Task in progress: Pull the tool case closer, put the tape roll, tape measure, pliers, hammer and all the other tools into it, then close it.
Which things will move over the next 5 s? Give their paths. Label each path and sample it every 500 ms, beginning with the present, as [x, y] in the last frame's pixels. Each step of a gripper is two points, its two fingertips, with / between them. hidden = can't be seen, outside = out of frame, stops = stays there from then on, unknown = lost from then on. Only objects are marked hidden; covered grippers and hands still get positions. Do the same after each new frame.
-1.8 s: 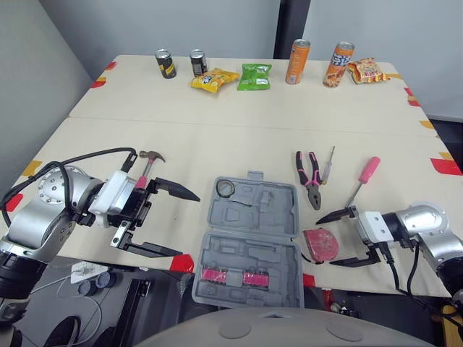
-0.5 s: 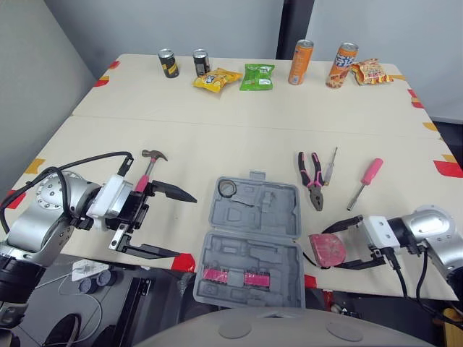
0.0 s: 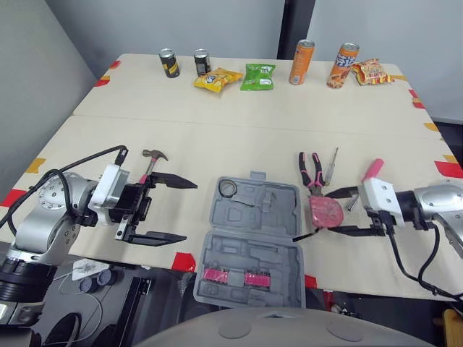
pink tape measure: [326, 212] [300, 194] [291, 193] [286, 197] [282, 199] stops
left gripper: [198, 187]/[187, 238] [191, 176]/[186, 223] [190, 173]/[187, 218] [190, 172]/[188, 216] [192, 172]/[189, 217] [191, 174]/[188, 219] [189, 177]/[185, 223] [188, 177]/[183, 224] stops
right gripper: [324, 196]/[327, 228] [298, 181]/[299, 210] [288, 182]/[290, 207] [283, 186]/[284, 210] [279, 188]/[280, 211] [281, 187]/[281, 210] [287, 185]/[286, 210] [285, 186]/[283, 209] [281, 190]/[281, 196] [280, 184]/[278, 198] [279, 185]/[276, 200]

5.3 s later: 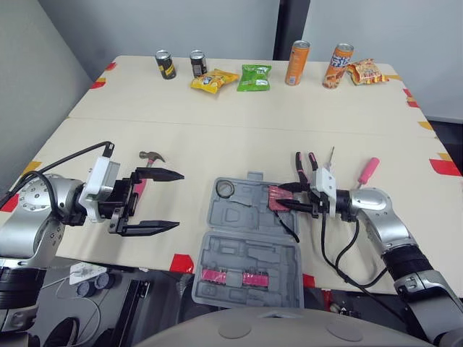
left gripper: [184, 177]/[180, 223] [183, 176]/[179, 222] [167, 170]/[171, 207] [119, 170]/[137, 190] [77, 196]/[103, 203] [90, 198]/[113, 212] [148, 184]/[159, 219] [175, 176]/[178, 221] [190, 171]/[186, 221] stops
right gripper: [278, 187]/[276, 201] [275, 189]/[273, 203] [295, 182]/[292, 196] [360, 183]/[348, 194] [422, 209]/[398, 217] [409, 202]/[382, 213] [349, 185]/[322, 198] [328, 183]/[301, 193] [320, 185]/[296, 192] [313, 184]/[305, 187] [316, 184]/[307, 189]

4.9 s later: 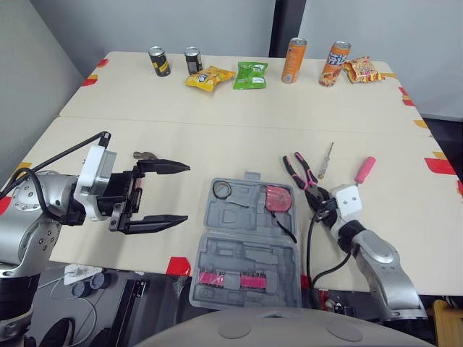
pink and black pliers: [304, 178] [291, 182] [264, 206] [250, 212] [242, 213] [242, 214] [242, 215] stops
clear tester screwdriver: [326, 161] [328, 162] [329, 162] [330, 162] [330, 162] [330, 162] [328, 163] [324, 167] [321, 170] [320, 170] [326, 165]
left gripper: [190, 168]/[188, 217] [185, 174]/[180, 223] [177, 181]/[170, 230] [168, 184]/[161, 231] [165, 185]/[157, 231] [165, 185]/[157, 231] [165, 185]/[158, 231] [166, 185]/[158, 231] [166, 184]/[159, 231] [165, 182]/[160, 227] [138, 171]/[146, 203]
right gripper: [314, 186]/[305, 190] [309, 186]/[302, 197] [283, 201]/[279, 217] [267, 206]/[264, 220] [259, 207]/[256, 220] [254, 199]/[250, 219] [246, 189]/[242, 215] [245, 197]/[243, 214] [243, 205]/[244, 212] [247, 204]/[248, 207] [299, 189]/[298, 191]

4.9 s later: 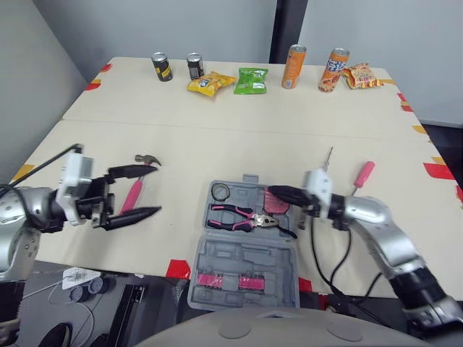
pink tape measure: [276, 201] [277, 200] [277, 198] [277, 198] [276, 197] [276, 196] [276, 196] [276, 196] [276, 187] [277, 177] [279, 173]
pink and black pliers: [241, 218] [242, 217] [242, 216] [241, 215] [241, 215] [240, 215] [240, 215] [240, 215] [242, 204] [243, 192] [245, 186]
grey tool case: [246, 243] [247, 241] [247, 240] [247, 239] [246, 239] [246, 239] [246, 239] [246, 239] [247, 227] [248, 216] [248, 209]
black tape roll: [220, 192] [221, 190] [221, 189] [221, 189] [220, 188] [219, 188] [219, 188] [219, 188] [222, 178] [224, 169] [226, 162]
left gripper: [158, 168]/[162, 207] [58, 179]/[83, 184] [61, 184]/[87, 192] [120, 196]/[135, 219] [170, 213]/[175, 235] [190, 229]/[190, 234] [199, 230]/[198, 233] [206, 228]/[205, 231] [209, 216]/[208, 218] [212, 204]/[211, 206] [214, 195]/[213, 197]
right gripper: [268, 188]/[268, 190] [423, 194]/[415, 195] [429, 199]/[409, 204] [381, 207]/[365, 229] [330, 218]/[324, 241] [302, 232]/[301, 237] [292, 235]/[292, 237] [286, 236]/[286, 238] [285, 225]/[285, 227] [285, 213]/[285, 216] [284, 208]/[284, 210]

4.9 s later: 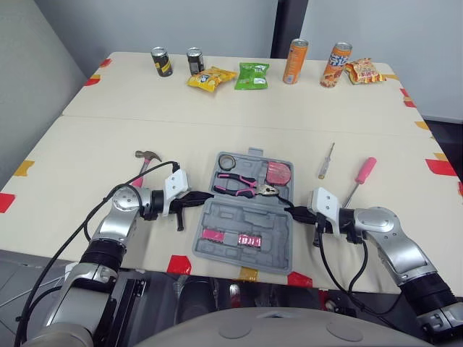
pink tape measure: [279, 173] [279, 171] [277, 168] [277, 166] [276, 165] [275, 163] [275, 163] [275, 163] [275, 163] [275, 165] [275, 167]
grey tool case: [248, 210] [248, 208] [249, 205] [248, 204] [248, 203] [248, 200] [248, 200] [248, 200] [248, 200] [248, 202] [247, 204]
left gripper: [214, 195]/[213, 197] [215, 195]/[213, 196] [215, 193]/[213, 195] [215, 193]/[213, 194] [214, 192]/[213, 194] [213, 192]/[212, 194] [213, 192]/[212, 194] [213, 192]/[212, 194] [213, 192]/[212, 194] [191, 185]/[193, 189] [165, 177]/[171, 184]
right gripper: [284, 208]/[284, 210] [284, 207]/[284, 208] [284, 204]/[284, 206] [284, 202]/[284, 204] [284, 201]/[284, 203] [283, 197]/[283, 200] [283, 197]/[283, 200] [283, 197]/[283, 200] [283, 198]/[283, 200] [306, 195]/[306, 197] [332, 191]/[332, 194]

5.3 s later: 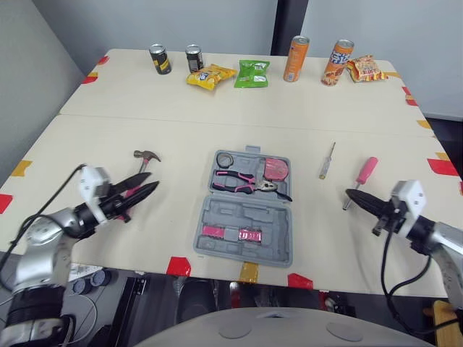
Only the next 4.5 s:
clear tester screwdriver: [327, 161] [327, 161] [327, 161] [327, 161] [327, 161] [328, 161] [333, 162] stops
left gripper: [151, 173]/[159, 181] [93, 199]/[113, 206] [61, 210]/[89, 217] [77, 197]/[102, 208] [126, 179]/[144, 202] [168, 164]/[180, 197] [179, 160]/[188, 198] [189, 156]/[197, 198] [188, 150]/[195, 193] [188, 148]/[194, 192]
right gripper: [347, 189]/[346, 192] [411, 208]/[393, 215] [449, 217]/[421, 227] [439, 208]/[411, 219] [394, 183]/[370, 199] [357, 161]/[336, 179] [350, 152]/[328, 165] [343, 142]/[320, 151] [343, 155]/[322, 158] [339, 163]/[328, 165]

